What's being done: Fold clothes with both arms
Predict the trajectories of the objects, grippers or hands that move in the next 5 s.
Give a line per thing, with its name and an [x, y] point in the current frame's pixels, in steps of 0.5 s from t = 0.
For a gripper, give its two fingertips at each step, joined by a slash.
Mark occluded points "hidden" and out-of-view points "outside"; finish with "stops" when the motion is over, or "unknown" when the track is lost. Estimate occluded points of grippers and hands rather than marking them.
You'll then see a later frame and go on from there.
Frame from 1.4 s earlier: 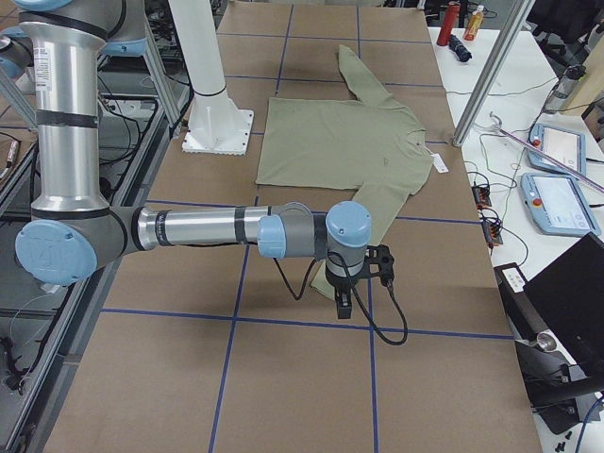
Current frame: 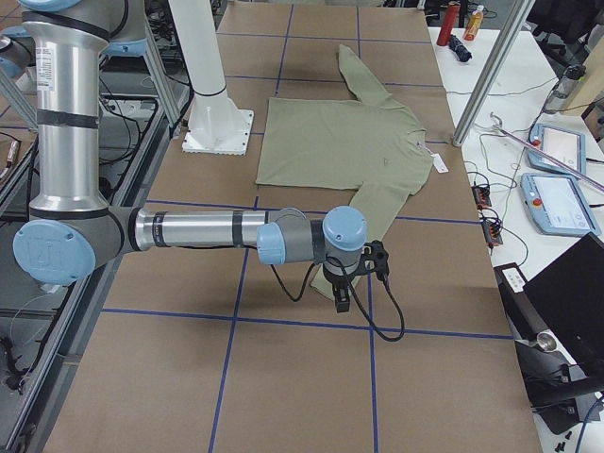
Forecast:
robot's right gripper: [334, 273]/[339, 305] [324, 274]/[329, 304] [329, 277]/[334, 305] [331, 275]/[334, 302] [326, 277]/[329, 304] [325, 280]/[328, 306] [326, 286]/[328, 301] [328, 290]/[328, 291] [331, 274]/[331, 275] [356, 229]/[356, 230] [386, 166]/[386, 166]

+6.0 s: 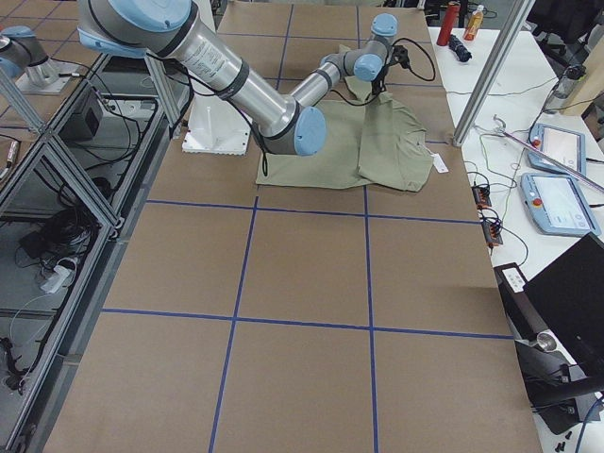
robot's left gripper: outside outside outside outside outside/[351, 7] [347, 21]/[347, 28] [342, 36]/[346, 42] [340, 42]/[343, 49] [339, 46]/[342, 52] [340, 48]/[343, 53] [342, 51]/[343, 53]
robot's right gripper: [374, 94]/[374, 94] [365, 91]/[366, 92] [355, 77]/[357, 82] [346, 68]/[351, 84] [355, 72]/[357, 89] [359, 114]/[362, 131] [362, 149]/[368, 167] stops

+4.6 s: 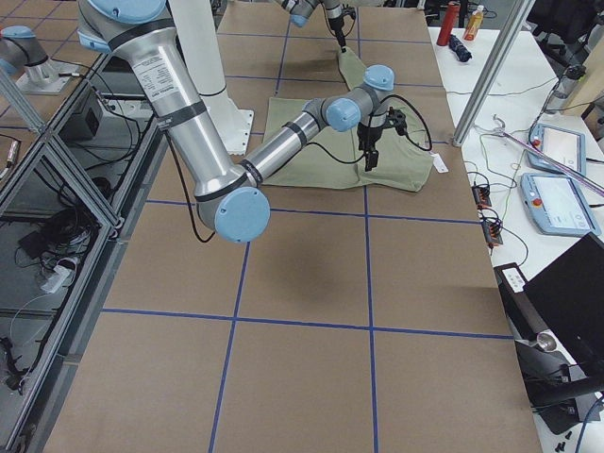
robot's left gripper: [340, 48]/[343, 54] [342, 51]/[342, 51] [347, 50]/[347, 50] [366, 54]/[366, 54] [377, 77]/[377, 77] [368, 103]/[368, 103] [360, 127]/[361, 127] [350, 143]/[350, 143] [343, 155]/[352, 158] [342, 128]/[353, 133] [330, 90]/[335, 97]
robot's right gripper: [361, 151]/[368, 170] [360, 151]/[366, 171] [357, 158]/[363, 178] [355, 171]/[361, 191] [356, 183]/[362, 203] [355, 187]/[361, 208] [354, 190]/[360, 211] [354, 193]/[360, 214] [354, 193]/[360, 214] [352, 183]/[357, 205] [331, 171]/[332, 192]

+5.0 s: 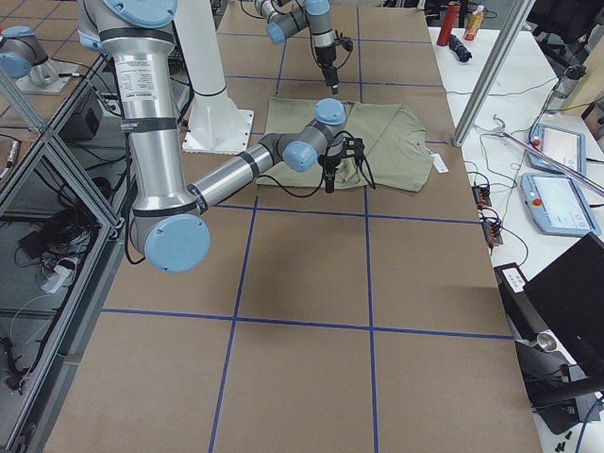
robot's left gripper: [329, 88]/[335, 95] [325, 76]/[328, 83] [324, 75]/[327, 81] [324, 75]/[326, 81] [324, 74]/[326, 81] [324, 74]/[326, 81] [324, 75]/[326, 82] [305, 84]/[309, 93] [284, 91]/[289, 101] [276, 94]/[280, 104] [275, 96]/[279, 104]
robot's right gripper: [329, 170]/[330, 192] [296, 164]/[294, 184] [275, 166]/[272, 184] [269, 173]/[266, 190] [267, 174]/[264, 189] [265, 179]/[264, 183] [264, 175]/[264, 176] [265, 167]/[265, 168] [267, 165]/[267, 166] stops

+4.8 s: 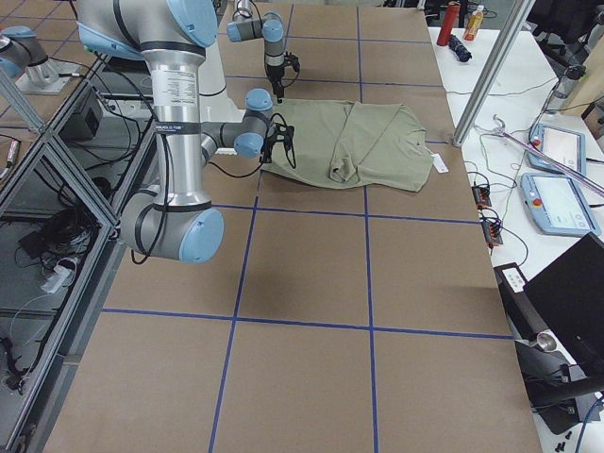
olive green long-sleeve shirt: [345, 143] [345, 143] [345, 143] [345, 143] [345, 143] [345, 143] [345, 142] [345, 141] [330, 135] [329, 138] [332, 141]
robot's left gripper: [275, 95]/[279, 104] [275, 96]/[278, 104] [274, 97]/[277, 104] [273, 98]/[275, 104] [273, 98]/[275, 104] [273, 99]/[274, 103] [273, 100]/[273, 101] [271, 88]/[272, 89] [258, 77]/[258, 78] [246, 70]/[246, 70] [275, 73]/[275, 73]
robot's right gripper: [269, 161]/[269, 162] [269, 162]/[269, 162] [271, 162]/[271, 162] [271, 162]/[271, 162] [272, 162]/[272, 163] [272, 163]/[272, 164] [272, 163]/[272, 164] [271, 158]/[271, 159] [253, 147]/[253, 148] [244, 140]/[244, 141] [282, 149]/[282, 149]

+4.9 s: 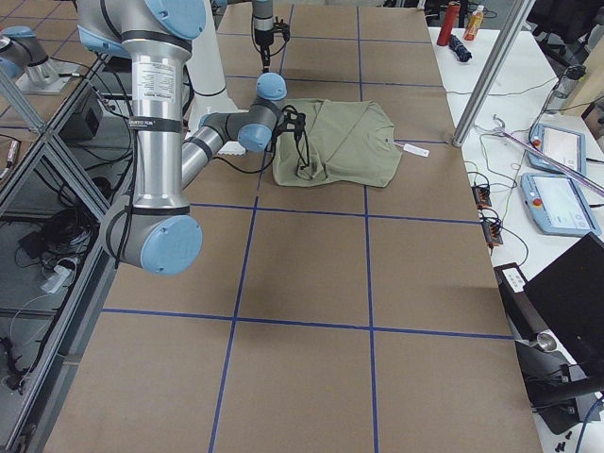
olive green long-sleeve shirt: [330, 142] [338, 140] [346, 139] [352, 138] stops
robot's left gripper: [266, 74]/[266, 74] [303, 66]/[303, 66] [328, 68]/[328, 68] [355, 79]/[355, 80] [366, 86]/[366, 86] [368, 88]/[368, 89] [370, 91]/[370, 91] [373, 88]/[373, 89] [373, 84]/[376, 89] [372, 79]/[377, 88] [371, 75]/[376, 84]
robot's right gripper: [273, 147]/[273, 148] [317, 148]/[317, 149] [358, 148]/[357, 148] [380, 160]/[380, 160] [387, 165]/[387, 166] [389, 167]/[389, 168] [390, 170]/[390, 170] [390, 169]/[389, 171] [390, 163]/[387, 175] [375, 158]/[371, 177] [337, 165]/[333, 185]

